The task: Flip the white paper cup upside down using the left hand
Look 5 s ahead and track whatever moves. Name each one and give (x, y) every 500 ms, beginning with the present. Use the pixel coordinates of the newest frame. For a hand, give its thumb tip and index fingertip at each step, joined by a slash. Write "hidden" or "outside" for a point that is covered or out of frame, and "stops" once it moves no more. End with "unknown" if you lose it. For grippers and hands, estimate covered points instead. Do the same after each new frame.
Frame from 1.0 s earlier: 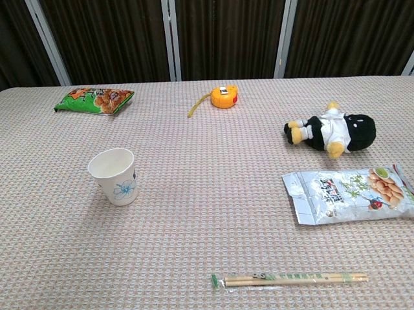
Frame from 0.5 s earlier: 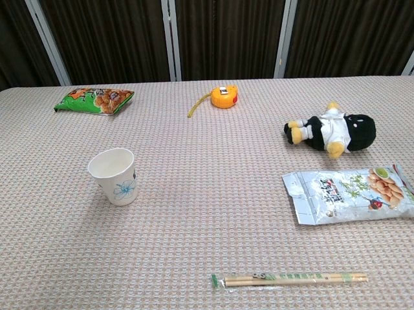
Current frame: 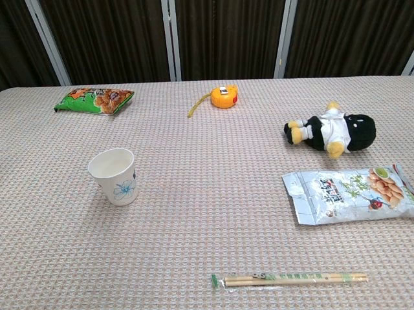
white paper cup: (115, 176) (115, 176) (115, 176) (121, 171) (123, 165) (82, 175) (74, 176) (74, 177) (82, 178) (116, 161) (116, 176)
left robot hand: outside (79, 180)/(103, 127) (95, 186)/(116, 140) (114, 181)/(126, 147) (118, 173)/(120, 142) (72, 188)/(85, 149) (64, 192)/(83, 146) (81, 196)/(98, 159) (100, 196)/(108, 165) (138, 170)/(138, 138) (138, 183)/(137, 153)

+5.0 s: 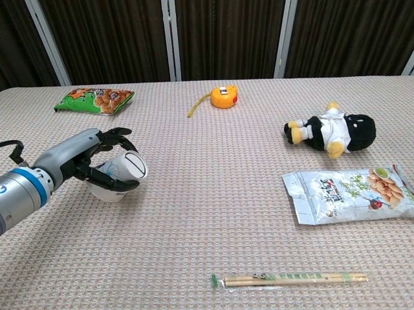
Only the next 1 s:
white paper cup: (116, 176) (97, 182) (88, 184)
left robot hand: (138, 183)/(137, 153) (101, 190)/(103, 140) (50, 178)/(52, 110)

